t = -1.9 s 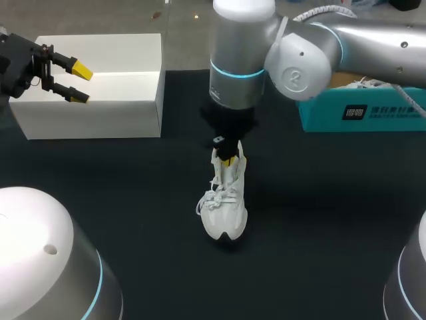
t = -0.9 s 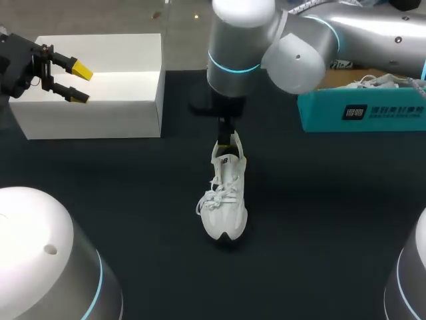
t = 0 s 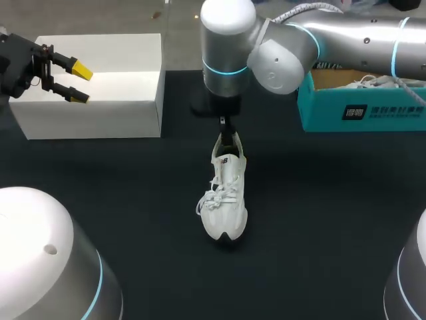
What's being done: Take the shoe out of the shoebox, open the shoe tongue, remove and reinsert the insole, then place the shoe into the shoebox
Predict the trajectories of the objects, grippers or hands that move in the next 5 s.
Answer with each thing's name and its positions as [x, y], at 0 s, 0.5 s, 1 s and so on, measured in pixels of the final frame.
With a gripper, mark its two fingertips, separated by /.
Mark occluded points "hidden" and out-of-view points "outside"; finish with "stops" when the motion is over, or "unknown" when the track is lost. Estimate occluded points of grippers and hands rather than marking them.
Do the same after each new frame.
white sneaker: [226, 189] [226, 188] [230, 173] [236, 150] [242, 127] [260, 106] [302, 72] [338, 52] [363, 47] [373, 40] [374, 31]
robot's right gripper: [227, 145]/[224, 119] [230, 148]/[230, 133] [234, 142]/[234, 138] [235, 103]/[235, 99] [242, 74]/[242, 70] [245, 68]/[245, 64] [296, 28]/[295, 24] [327, 11]/[326, 8] [334, 12]/[333, 8] [370, 5]/[370, 1] outside

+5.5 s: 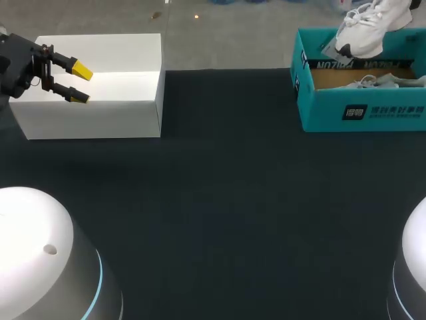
white sneaker: [375, 23] [374, 22] [374, 21] [373, 21] [373, 25] [368, 42] [364, 57] [362, 66] stops
robot's right gripper: outside outside [410, 5]/[415, 3] outside [425, 17]/outside [417, 35]/[422, 34] [412, 46]/[416, 45] [407, 62]/[412, 60] [406, 69]/[411, 68] [405, 72]/[419, 69] [400, 61]/outside

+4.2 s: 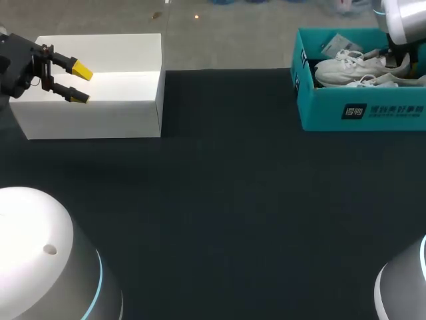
robot's left gripper: [91, 78]/[89, 99] [91, 78]/[89, 99] [91, 78]/[89, 99] [91, 78]/[89, 99] [91, 78]/[89, 99] [97, 46]/[85, 74] [76, 38]/[70, 72] [70, 20]/[76, 57] [66, 5]/[82, 37] [55, 11]/[79, 33] [51, 12]/[82, 20]
robot's right gripper: [407, 70]/[412, 69] [402, 69]/[425, 64] [400, 54]/outside [408, 44]/outside [423, 58]/outside outside outside [425, 75]/outside outside outside outside

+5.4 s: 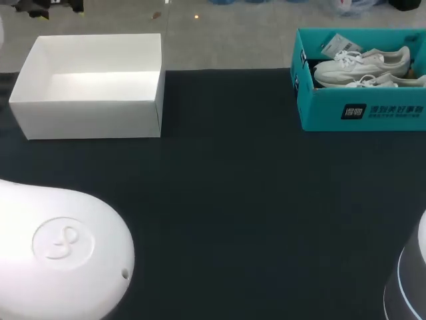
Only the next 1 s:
robot's left gripper: [49, 16]/[81, 12] [54, 38]/[85, 24] [59, 66]/[92, 52]

